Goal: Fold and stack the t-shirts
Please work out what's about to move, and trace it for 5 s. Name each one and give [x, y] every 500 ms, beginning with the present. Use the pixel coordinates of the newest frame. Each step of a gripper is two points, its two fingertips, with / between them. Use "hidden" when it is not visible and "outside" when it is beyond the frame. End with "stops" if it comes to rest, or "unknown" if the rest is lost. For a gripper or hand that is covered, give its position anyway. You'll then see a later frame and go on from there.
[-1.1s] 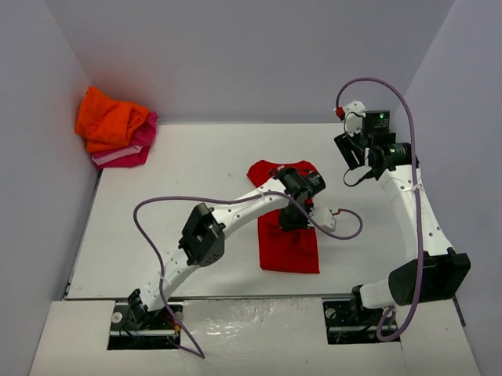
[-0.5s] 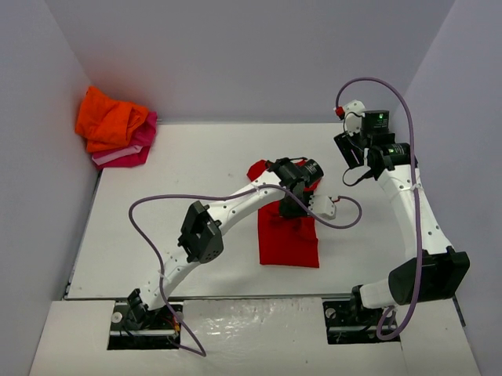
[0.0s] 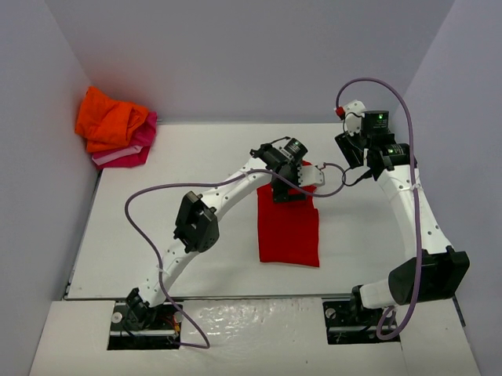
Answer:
red t-shirt: [286, 211] [286, 211] [286, 211] [286, 211] [285, 220] [285, 240] [287, 236] [282, 221] [281, 217] [280, 212] [280, 212]
left gripper: [275, 201]/[304, 198] [274, 238]/[304, 240] [273, 264]/[304, 267] [278, 266]/[301, 269] [281, 266]/[286, 267] [283, 274]/[289, 275] [286, 250]/[292, 251] [274, 211]/[281, 209] [265, 207]/[292, 198] [262, 193]/[289, 183] [252, 195]/[272, 175]
right gripper: [352, 168]/[367, 164] [359, 172]/[374, 167] [380, 171]/[395, 166] [378, 172]/[393, 167] [378, 174]/[393, 170] [381, 174]/[396, 169] [382, 175]/[397, 170] [381, 177]/[396, 172] [378, 181]/[393, 176] [374, 183]/[389, 179] [367, 189]/[383, 185]

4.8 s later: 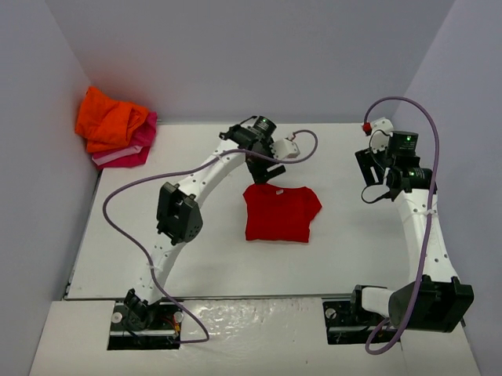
red t-shirt: [280, 212] [280, 212] [280, 212] [290, 216] [300, 219] [271, 202] [176, 156] [158, 129] [113, 104] [98, 110] [101, 111]
left gripper: [258, 183]/[284, 169] [242, 212]/[254, 183] [244, 216]/[255, 210] [256, 218]/[269, 217] [269, 221]/[274, 221] [242, 197]/[246, 198] [153, 136]/[156, 133] [146, 106]/[148, 102] [88, 99]/[90, 95] [67, 116]/[74, 115] [68, 116]/[86, 120]
right gripper: [369, 186]/[385, 182] [364, 193]/[380, 190] [365, 201]/[381, 199] [359, 199]/[376, 198] [354, 199]/[372, 197] [354, 200]/[371, 197] [354, 201]/[371, 197] [354, 205]/[370, 202] [354, 207]/[371, 203] [353, 207]/[369, 203] [350, 202]/[367, 199]

